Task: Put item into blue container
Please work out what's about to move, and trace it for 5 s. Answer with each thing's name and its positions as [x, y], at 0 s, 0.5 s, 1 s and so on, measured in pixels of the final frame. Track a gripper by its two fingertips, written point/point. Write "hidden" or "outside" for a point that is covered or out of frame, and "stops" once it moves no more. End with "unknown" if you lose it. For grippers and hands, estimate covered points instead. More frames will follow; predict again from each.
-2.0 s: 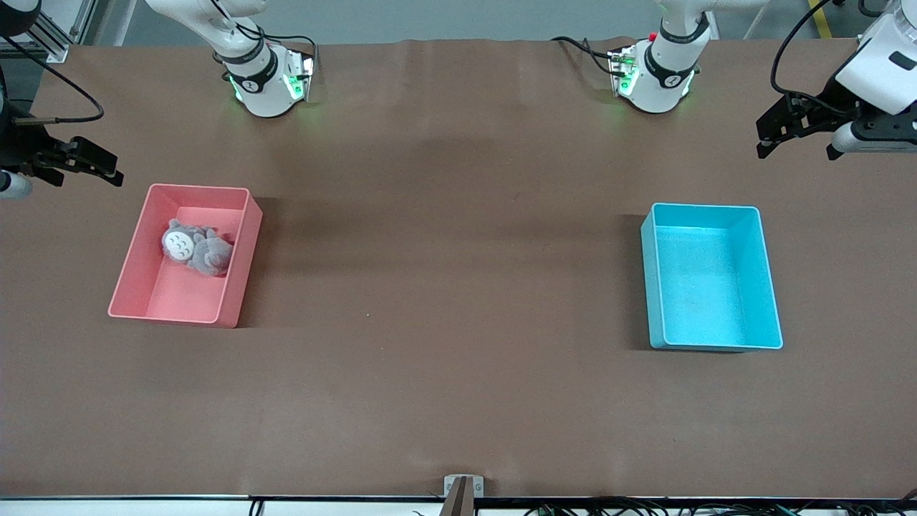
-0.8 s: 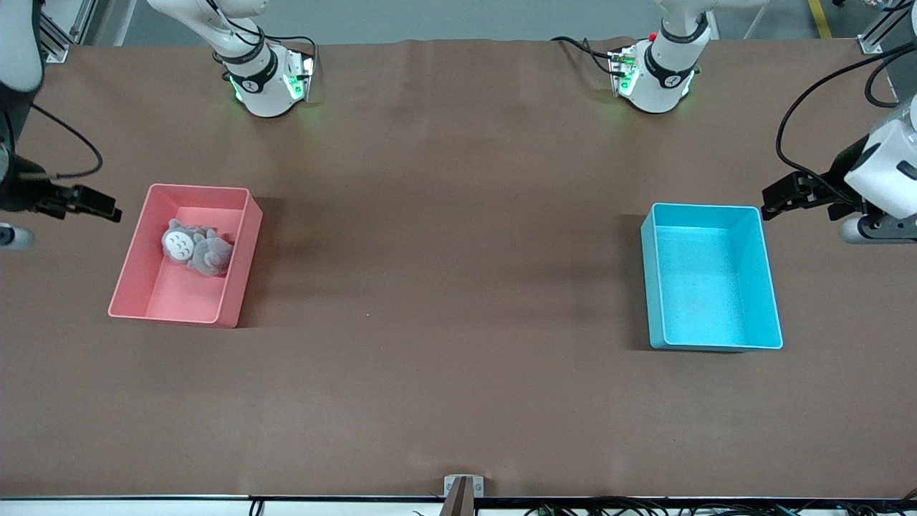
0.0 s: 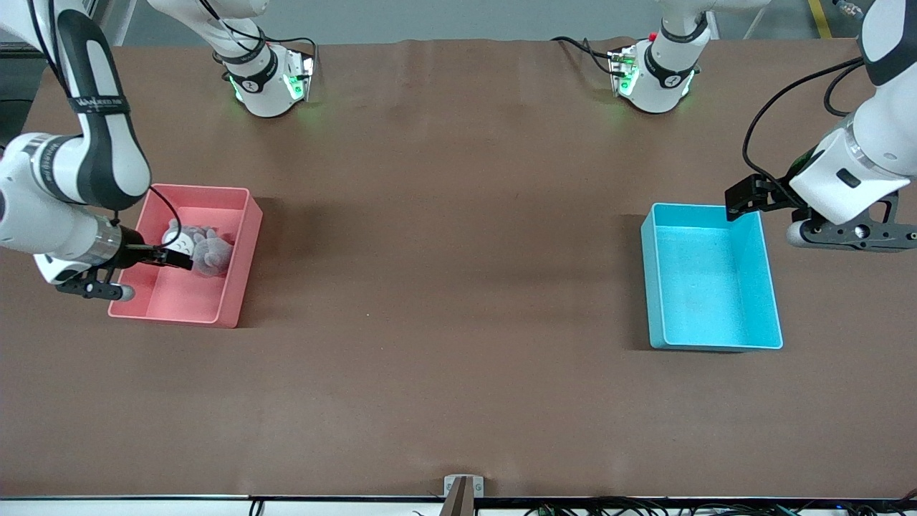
plain grey plush toy: [211, 254] [211, 254] [211, 254] [211, 254] [209, 255] [199, 255] [186, 251] [320, 250] [403, 256] [415, 262] [420, 269]
robot's left gripper: [731, 217]/[791, 220] [736, 225]/[795, 228] [737, 225]/[796, 228] [737, 225]/[796, 228] [737, 225]/[796, 228] [737, 225]/[796, 228] [738, 225]/[797, 228] [739, 225]/[798, 228] [739, 226]/[798, 228] [740, 226]/[798, 228] [748, 227]/[806, 228]
robot's right gripper: [151, 260]/[189, 265] [174, 258]/[209, 264] [192, 254]/[225, 261] [196, 254]/[227, 261] [206, 257]/[220, 260] [204, 256]/[213, 258] [172, 253]/[182, 257] [310, 250]/[320, 256] [400, 255]/[408, 262] [420, 263]/[426, 270] [417, 263]/[428, 275]

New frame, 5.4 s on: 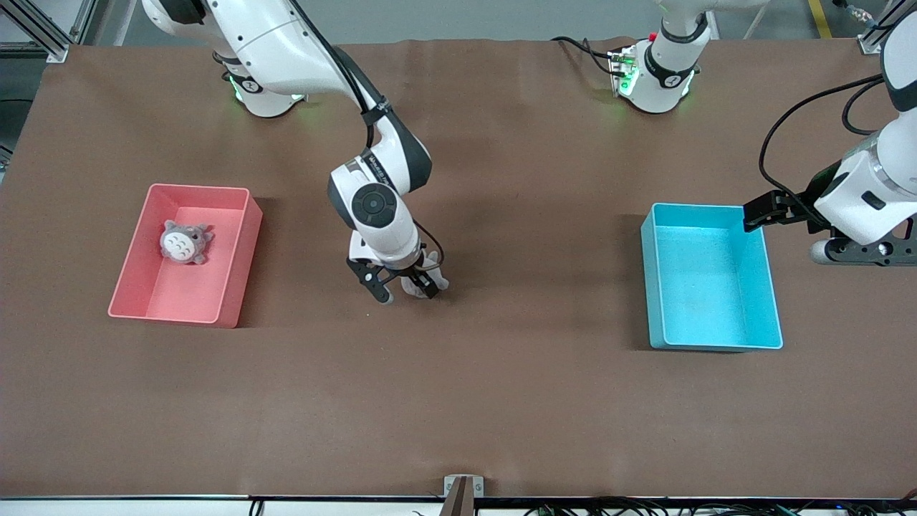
grey plush toy with white face: [183, 242] hidden hidden [183, 242] [183, 242] [183, 242] [183, 242] [183, 243] [189, 246] [192, 247] [207, 249]
robot's right gripper: [404, 265]/[427, 291] [337, 263]/[368, 290] [210, 252]/[250, 270] [138, 243]/[179, 253] [136, 246]/[173, 251] [152, 240]/[187, 245] [157, 238]/[191, 244] [164, 238]/[197, 244] [171, 239]/[204, 245] [179, 240]/[206, 246] [190, 243]/[198, 245]

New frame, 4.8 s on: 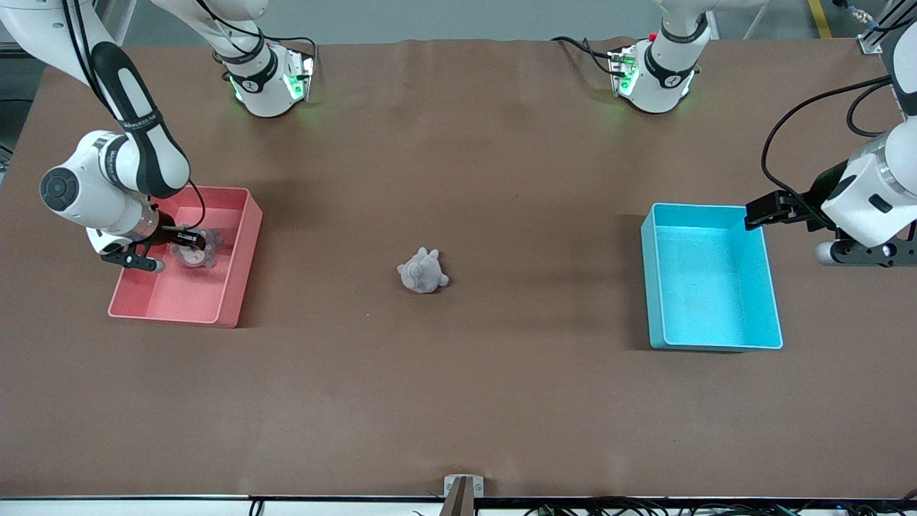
grey plush toy with white face: [193, 248] [225, 250] [256, 251] [304, 259] [395, 286] [442, 307] [451, 315] stops
robot's left gripper: [749, 225]/[806, 226] [749, 225]/[806, 226] [737, 224]/[795, 226] [735, 223]/[792, 225] [718, 221]/[775, 223] [703, 220]/[759, 219] [674, 228]/[729, 228] [584, 265]/[632, 261] [553, 278]/[598, 270] [489, 294]/[527, 279] [445, 307]/[474, 285]
robot's right gripper: [187, 243]/[201, 246] [189, 241]/[195, 243] [185, 238]/[193, 242] [299, 255]/[306, 260] [399, 282]/[403, 288] [437, 301]/[441, 307] [448, 311]/[452, 317] [441, 308]/[453, 330] [392, 306]/[419, 336] [264, 313]/[307, 325] [164, 285]/[213, 289]

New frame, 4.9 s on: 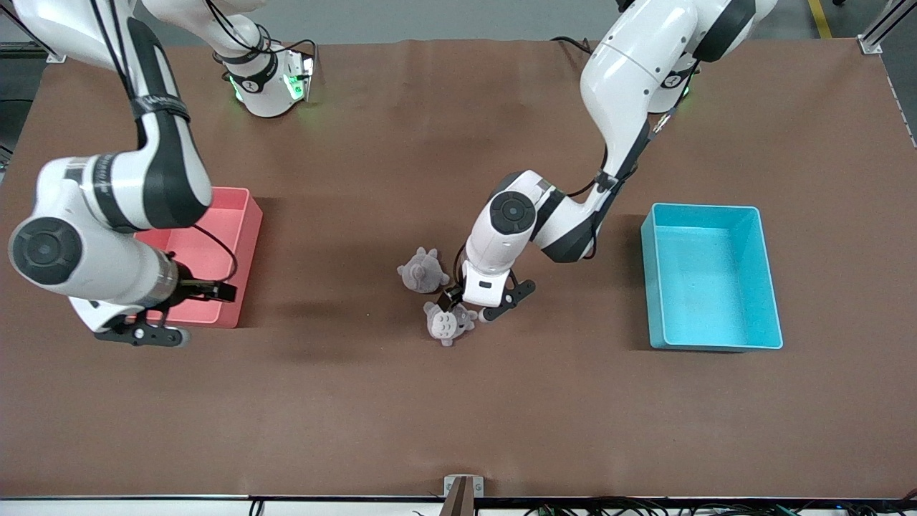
grey plush toy with white face: [450, 320] [447, 324] [446, 324] [446, 327] [447, 330] [537, 321] [633, 312] [659, 303] [680, 293] [692, 290] [688, 290]
robot's left gripper: [448, 307]/[478, 286] [434, 312]/[456, 287] [431, 322]/[450, 297] [434, 323]/[447, 304] [439, 322]/[442, 317] [504, 317]/[509, 313] [635, 305]/[642, 302] [704, 293]/[709, 292] [685, 289]/[713, 284] [561, 275]/[603, 261] [446, 277]/[479, 259]
robot's right gripper: [176, 290]/[224, 295] [114, 263]/[165, 266] [75, 254]/[128, 257] [69, 248]/[122, 251] [74, 238]/[127, 240] [67, 224]/[122, 225] [68, 211]/[123, 212] [58, 195]/[115, 196] [46, 190]/[105, 190] [57, 194]/[114, 194] [61, 187]/[116, 188]

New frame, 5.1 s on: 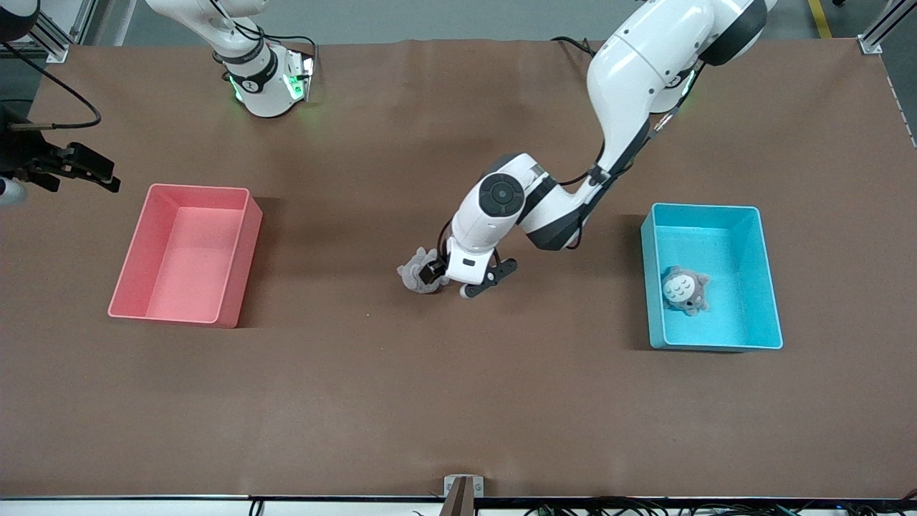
plain grey plush toy: [423, 271] [423, 271] [423, 274] [446, 293] [504, 307] [619, 297] [712, 295] [723, 318] stops
robot's left gripper: [430, 278]/[461, 259] [404, 275]/[431, 254] [409, 277]/[429, 261] [426, 288]/[433, 282] [494, 303]/[502, 297] [634, 295]/[643, 290] [714, 286]/[726, 282] [759, 310]/[807, 301] [830, 246]/[895, 239] [805, 191]/[867, 190] [782, 178]/[842, 179]

